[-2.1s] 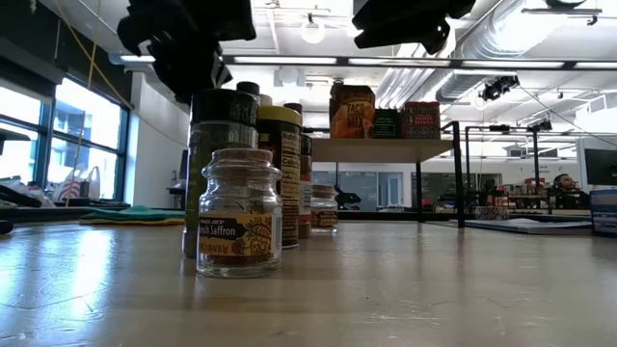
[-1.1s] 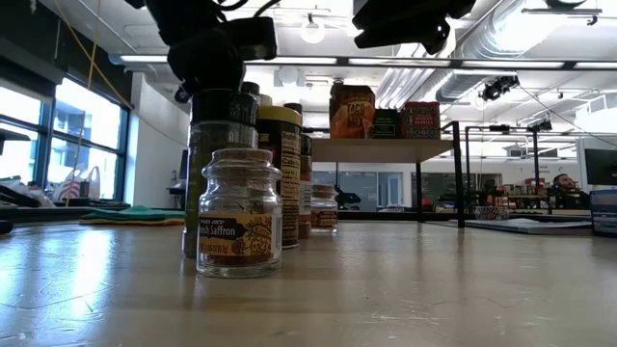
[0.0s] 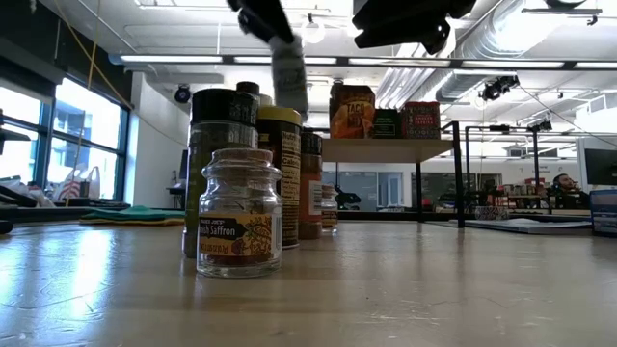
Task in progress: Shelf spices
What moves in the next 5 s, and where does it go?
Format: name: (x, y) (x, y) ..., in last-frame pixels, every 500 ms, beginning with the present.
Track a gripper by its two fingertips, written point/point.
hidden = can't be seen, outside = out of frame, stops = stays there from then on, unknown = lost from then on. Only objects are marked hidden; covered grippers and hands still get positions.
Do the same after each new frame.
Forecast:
white-label spice jar: (289, 79) (288, 89) (289, 105) (288, 113) (289, 114) (289, 116) (289, 117) (289, 117) (289, 117) (289, 117) hidden
robot's left gripper: (290, 55)/(292, 46) (287, 65)/(291, 58) (291, 90)/(294, 86) (287, 92)/(290, 92) (286, 87)/(288, 93) (287, 84)/(289, 91) (282, 84)/(285, 93) (277, 42)/(280, 50) outside (306, 81)/(326, 56) (303, 140)/(323, 125)
robot's right gripper: (354, 27)/(356, 43) (352, 23)/(354, 39) (351, 25)/(353, 41) (352, 25)/(354, 41) (352, 26)/(354, 41) (352, 25)/(354, 41) (352, 25)/(354, 41) (363, 19)/(363, 36) stops

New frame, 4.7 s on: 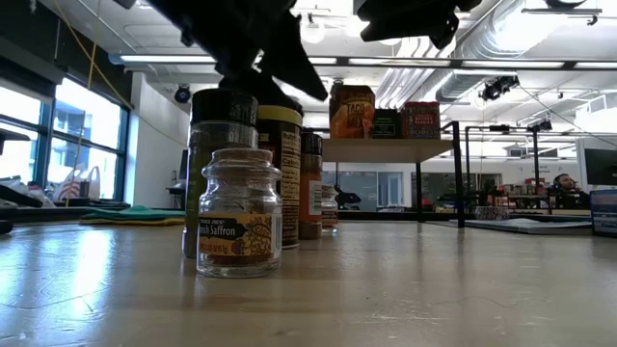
orange spice bottle with black cap: (304, 186) (306, 186) (305, 186) (303, 113) (293, 83) (278, 101) (277, 112) stops
robot's left gripper: (305, 114)/(326, 96) (300, 149)/(319, 140) (302, 153)/(315, 148) (297, 98)/(307, 89) (294, 64)/(304, 58) (278, 82)/(290, 77) (278, 83)/(290, 79) (286, 41)/(296, 33) (266, 56)/(276, 43) (216, 105)/(228, 97) (182, 81)/(194, 69)
robot's right gripper: (359, 19)/(361, 36) (359, 20)/(361, 36) (359, 20)/(361, 36) (371, 2)/(372, 20) outside/(376, 13) outside/(376, 15) outside/(377, 15) (394, 31)/(394, 45) (369, 59)/(371, 75) (325, 66)/(327, 81) (272, 11)/(266, 51)

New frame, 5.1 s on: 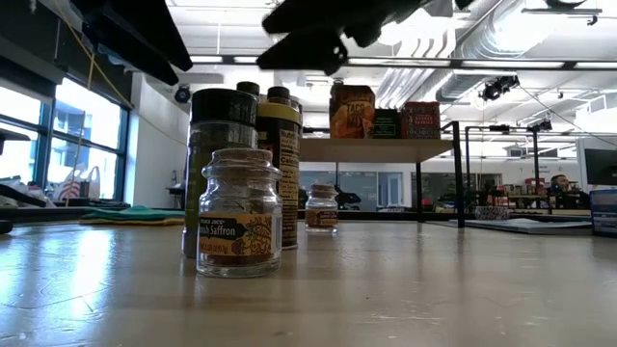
brown canister with yellow lid: (271, 177) (270, 177) (270, 177) (291, 101) (308, 65) (313, 94) (313, 109) (309, 111) stops
green herb bottle with black cap: (221, 174) (212, 174) (204, 173) stops
robot's left gripper: (180, 81)/(192, 68) (177, 79)/(188, 66) (176, 79)/(187, 66) (176, 80)/(186, 68) (180, 76)/(191, 65) (182, 73)/(195, 62) (182, 73)/(195, 62) (182, 74)/(194, 63) (183, 74)/(195, 62) (188, 69)/(200, 57) (188, 70)/(200, 57)
robot's right gripper: (267, 29)/(259, 63) (264, 102)/(255, 118) (251, 123)/(246, 139) (269, 63)/(267, 82) (298, 19)/(303, 31) (300, 76)/(306, 83) (300, 86)/(309, 92) (296, 79)/(305, 85) (304, 55)/(307, 58) (304, 82)/(304, 82) (310, 90)/(310, 90)

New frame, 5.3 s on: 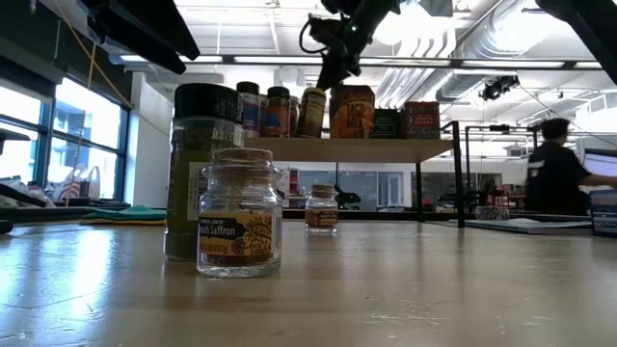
brown canister with yellow lid: (310, 113) (315, 119) (314, 122) (315, 122) (316, 121) (316, 121) (316, 121) (320, 121) (325, 120) (336, 122) (341, 108)
robot's left gripper: (188, 70)/(200, 57) (188, 70)/(200, 57) (191, 67)/(203, 53) (249, 47)/(266, 35) (270, 74)/(281, 76) (275, 91)/(279, 93) (286, 110)/(293, 114) (294, 114)/(300, 120) (303, 114)/(304, 115) (308, 111)/(308, 111) (313, 88)/(313, 88)
robot's right gripper: (316, 95)/(316, 95) (315, 97)/(315, 97) (317, 29)/(317, 29) (369, 17)/(369, 17) (336, 79)/(338, 81) (319, 82)/(320, 82) (321, 71)/(321, 71) (337, 33)/(337, 33) (339, 29)/(339, 30) (343, 24)/(344, 25) outside

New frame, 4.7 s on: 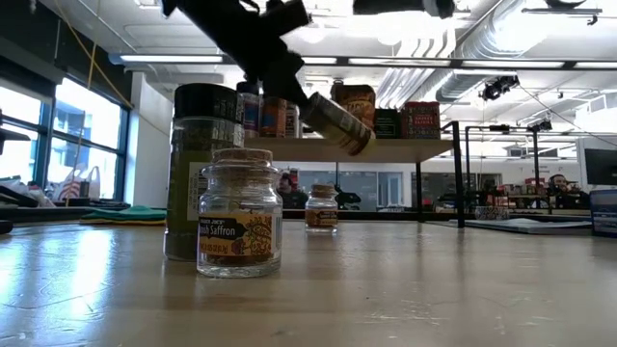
brown canister with yellow lid: (337, 124) (344, 96) hidden hidden (222, 214) (223, 214) (226, 213) (236, 214) (245, 214) (255, 154) (260, 131)
robot's left gripper: (309, 104)/(309, 104) (311, 70)/(311, 70) outside outside outside outside (162, 129)/(153, 124) (209, 200)/(178, 209) (236, 224)/(207, 232) (223, 184)/(202, 186) (239, 127)/(216, 128)
robot's right gripper: (353, 10)/(354, 10) (420, 9)/(420, 11) (430, 31)/(432, 76) outside outside outside/(347, 18) outside/(362, 37) outside/(363, 43) outside/(364, 47) outside/(367, 38) (385, 39)/(387, 89)

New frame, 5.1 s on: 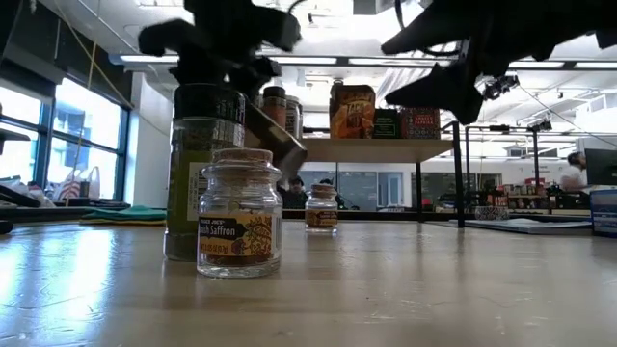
brown canister with yellow lid: (260, 133) (279, 144) (276, 156) (263, 169) (260, 180) (264, 180) (276, 156) (299, 96) (313, 66) (313, 85) (313, 107)
robot's left gripper: (243, 135)/(220, 137) (266, 145)/(241, 149) (276, 142)/(250, 144) (275, 146)/(245, 139) (253, 148)/(225, 141) (278, 153)/(259, 146) (276, 149)/(261, 142) (295, 76)/(291, 61) (308, 53)/(312, 43) (311, 78)/(316, 72) (309, 93)/(314, 90)
robot's right gripper: (382, 52)/(384, 98) (339, 139)/(343, 154) (307, 179)/(312, 187) (316, 194)/(322, 201) (380, 201)/(385, 205) stops

